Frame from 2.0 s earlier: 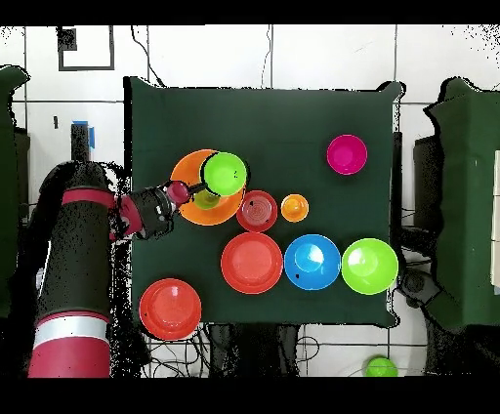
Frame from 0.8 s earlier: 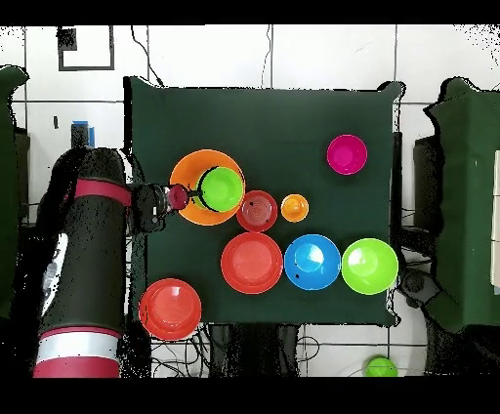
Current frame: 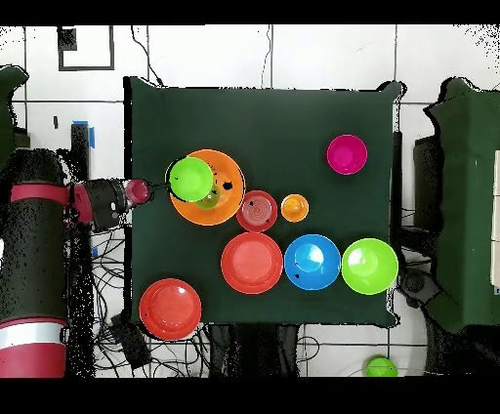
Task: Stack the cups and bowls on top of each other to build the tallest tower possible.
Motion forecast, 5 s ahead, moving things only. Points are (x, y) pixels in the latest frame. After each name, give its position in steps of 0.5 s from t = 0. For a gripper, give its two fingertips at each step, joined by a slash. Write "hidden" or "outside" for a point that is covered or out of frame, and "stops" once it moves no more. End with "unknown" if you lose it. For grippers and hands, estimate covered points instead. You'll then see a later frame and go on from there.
small green bowl: (191, 179) (188, 183) (184, 174) (199, 177) (199, 177) (199, 177) (199, 177) (200, 176) (202, 174) (205, 171) (206, 167)
green cup: (207, 196) (207, 196) (207, 196) (221, 204) (221, 204) (221, 204) (221, 204) (222, 203) (224, 201) (224, 198) (221, 197)
gripper: (169, 184)/(169, 184) (166, 184)/(166, 184) (164, 174)/(164, 174) (168, 172)/(168, 172) (168, 171)/(168, 171) (172, 174)/(172, 174) (184, 183)/(189, 180) (201, 176)/(208, 173) (215, 167)/(222, 165) (220, 160)/(221, 160) (220, 159)/(222, 159)

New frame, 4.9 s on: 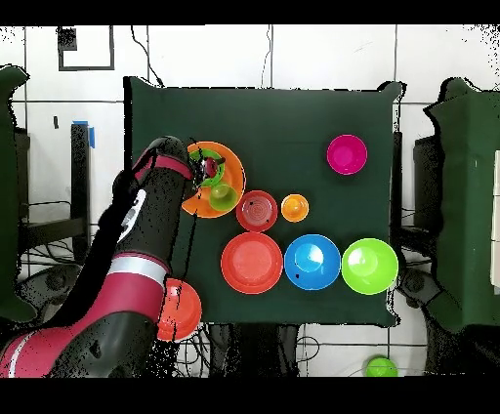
small green bowl: (206, 168) (207, 161) (202, 157) (184, 167) (160, 181) (149, 187) (157, 186) (162, 185) stops
green cup: (223, 197) (213, 195) (201, 194) (196, 194) (175, 207) stops
large orange bowl: (208, 180) (209, 173) (204, 169) (195, 171) (175, 186) (167, 192) stops
gripper: (220, 159)/(222, 159) (221, 157)/(223, 158) (216, 158)/(218, 158) (199, 166)/(200, 166) (171, 187)/(171, 187) (158, 200)/(158, 200) (156, 204)/(156, 204) (150, 200)/(150, 200) (145, 200)/(145, 200) (153, 211)/(153, 211) (152, 211)/(152, 211)

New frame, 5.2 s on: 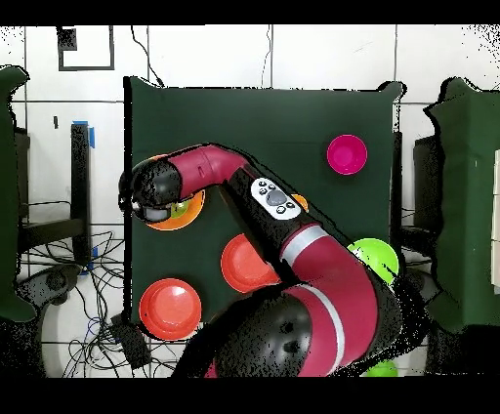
small green bowl: (162, 185) (162, 185) (162, 185) (162, 185) (162, 185) (162, 185) (162, 185) (162, 185) (161, 186) (160, 189) (156, 194)
green cup: (174, 205) (174, 205) (174, 205) (174, 205) (174, 205) (174, 205) (174, 205) (173, 205) (170, 203) (163, 206) (152, 211)
large orange bowl: (167, 192) (167, 192) (167, 192) (167, 192) (167, 192) (167, 192) (167, 192) (167, 192) (167, 193) (165, 197) (160, 204)
gripper: (151, 203)/(151, 203) (149, 187)/(149, 187) (147, 165)/(147, 165) (148, 155)/(149, 155) (141, 156)/(157, 158) (142, 155)/(158, 157) (144, 164)/(161, 166) (156, 179)/(172, 180) (164, 190)/(179, 191) (158, 188)/(172, 189) (162, 198)/(162, 198)

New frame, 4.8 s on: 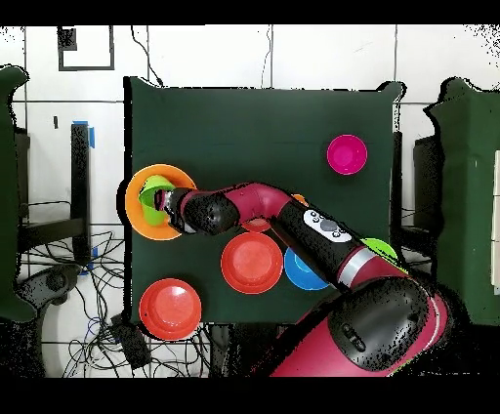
small green bowl: (158, 192) (152, 198) (150, 199) (153, 199) (157, 199) (159, 198) (159, 198) (159, 198) (159, 198) (159, 198) (156, 192)
green cup: (155, 209) (148, 213) (145, 215) (149, 217) (156, 218) (158, 219) (158, 219) (158, 219) (158, 219) (157, 219) (151, 202)
large orange bowl: (162, 202) (156, 209) (154, 211) (154, 211) (154, 211) (154, 211) (154, 211) (154, 211) (154, 211) (153, 210) (151, 196)
gripper: (159, 194)/(168, 195) (161, 201)/(161, 201) (159, 202)/(159, 202) (164, 210)/(164, 210) (160, 208)/(160, 208) (152, 187)/(152, 187) (146, 178)/(162, 179) (144, 171)/(162, 172) (146, 169)/(163, 170) (156, 171)/(171, 170) (169, 165)/(183, 163)

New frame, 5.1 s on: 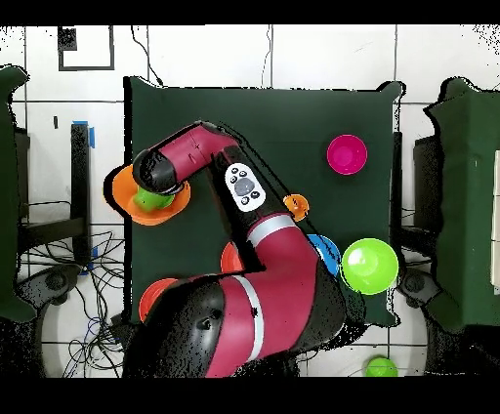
small green bowl: (155, 190) (146, 209) (152, 211) (152, 206) stops
green cup: (150, 198) (136, 217) (133, 213) (130, 209) stops
large orange bowl: (151, 193) (135, 213) stops
gripper: (173, 164)/(187, 161) (189, 157)/(193, 156) (196, 155)/(196, 155) (190, 155)/(202, 154) (184, 171)/(200, 172) (143, 185)/(161, 185) (53, 222)/(74, 221) (52, 267)/(71, 263) (94, 271)/(111, 269) (124, 267)/(139, 265) (147, 261)/(161, 261)

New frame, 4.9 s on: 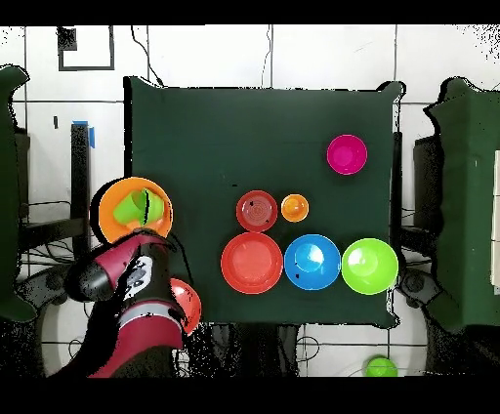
gripper: (140, 265)/(154, 264) (163, 255)/(170, 254) (165, 253)/(165, 253) (164, 252)/(177, 252) (175, 239)/(188, 240) (176, 234)/(190, 236) (168, 220)/(184, 222) (165, 195)/(181, 199) (166, 194)/(182, 198) (161, 199)/(177, 201) (161, 211)/(174, 212)

